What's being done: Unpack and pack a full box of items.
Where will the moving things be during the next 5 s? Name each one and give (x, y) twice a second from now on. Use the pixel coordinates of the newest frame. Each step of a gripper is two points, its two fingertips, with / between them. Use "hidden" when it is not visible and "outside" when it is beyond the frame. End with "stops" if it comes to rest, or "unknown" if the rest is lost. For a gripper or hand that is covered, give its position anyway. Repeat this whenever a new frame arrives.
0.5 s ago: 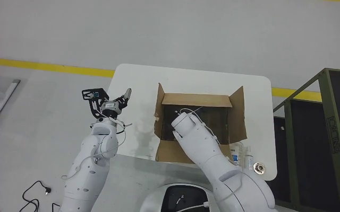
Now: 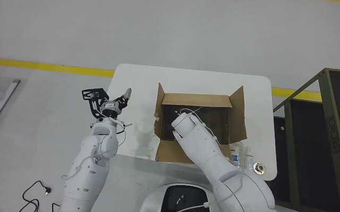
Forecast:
open cardboard box: (198, 125) (199, 125) (199, 126) (200, 126) (200, 126) (201, 127) (202, 127) (203, 128) stops
robot's right gripper: (183, 112)/(197, 127) (180, 107)/(197, 126) (180, 107)/(197, 126) (180, 107)/(197, 126) (180, 107)/(197, 126) (180, 107)/(197, 126) (180, 107)/(197, 126) (180, 107)/(197, 126) (182, 107)/(199, 127) (187, 112)/(199, 125) (189, 117)/(197, 127)

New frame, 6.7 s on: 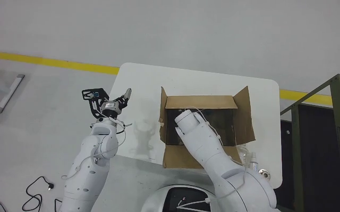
robot's right gripper: (193, 122)/(194, 122) (190, 115)/(190, 116) (194, 112)/(195, 112) (202, 109)/(203, 109) (201, 109)/(202, 110) (198, 106)/(199, 107) (198, 112)/(198, 112) (198, 112)/(198, 112) (204, 116)/(204, 116) (213, 128)/(214, 128) (212, 132)/(212, 132)

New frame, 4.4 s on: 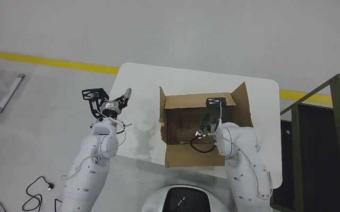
open cardboard box: (203, 126) (203, 126) (203, 126) (205, 123) (206, 122) (206, 122) (206, 122) (205, 119) stops
robot's right gripper: (213, 125)/(213, 125) (213, 131)/(213, 131) (208, 134)/(208, 134) (200, 124)/(211, 126) (195, 124)/(209, 128) (198, 114)/(212, 118) (196, 114)/(214, 119) (196, 113)/(214, 116) (197, 116)/(213, 119) (200, 118)/(213, 120) (200, 119)/(212, 122)

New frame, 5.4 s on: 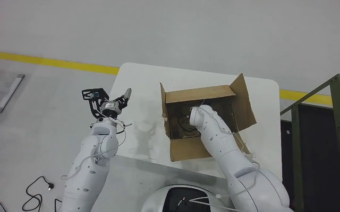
green-handled adjustable wrench: hidden hidden hidden hidden hidden hidden hidden (224, 113) (234, 121) (243, 131) (260, 131)
robot's right gripper: (199, 120)/(211, 122) (204, 119)/(206, 120) (200, 112)/(202, 112) (203, 110)/(206, 110) (211, 109)/(214, 109) (216, 111)/(219, 112) (216, 111)/(219, 112) (221, 113)/(224, 114) (232, 125)/(235, 125) (239, 131)/(243, 131) (256, 128)/(259, 129)

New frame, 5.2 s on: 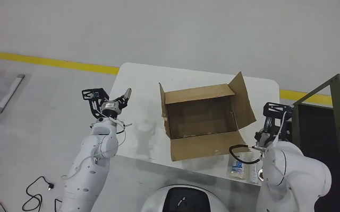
green-handled adjustable wrench: (267, 130) (267, 131) (270, 135) (274, 139) hidden hidden hidden hidden (263, 152) stops
robot's right gripper: (263, 131)/(266, 132) (263, 132)/(266, 133) (264, 133)/(267, 134) (274, 145)/(278, 146) (273, 159)/(276, 159) (271, 160)/(274, 161) (270, 156)/(273, 157) (269, 152)/(272, 152) (264, 152)/(271, 153) (266, 144)/(287, 148) (300, 129)/(300, 129)

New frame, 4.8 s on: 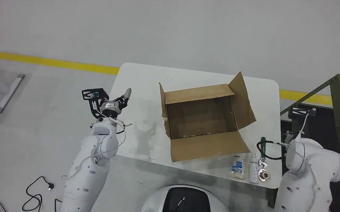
open cardboard box: (205, 118) (205, 118) (205, 118) (205, 118) (202, 118) (195, 118) (182, 119) stops
robot's left gripper: (103, 92)/(132, 90) (103, 92)/(132, 90) (103, 92)/(132, 90) (103, 92)/(132, 90) (103, 92)/(132, 90) (103, 92)/(132, 90) (103, 92)/(132, 90) (103, 92)/(132, 90) (107, 76)/(137, 80) (136, 73)/(161, 98) (162, 80)/(176, 116)
robot's right gripper: (289, 134)/(295, 136) (283, 117)/(283, 117) (275, 124)/(276, 124) (265, 126)/(266, 126) (249, 119)/(249, 119) (227, 118)/(228, 118) (211, 123)/(211, 123) (239, 109)/(239, 109) (244, 110)/(244, 110) (247, 109)/(247, 109) (247, 110)/(247, 111)

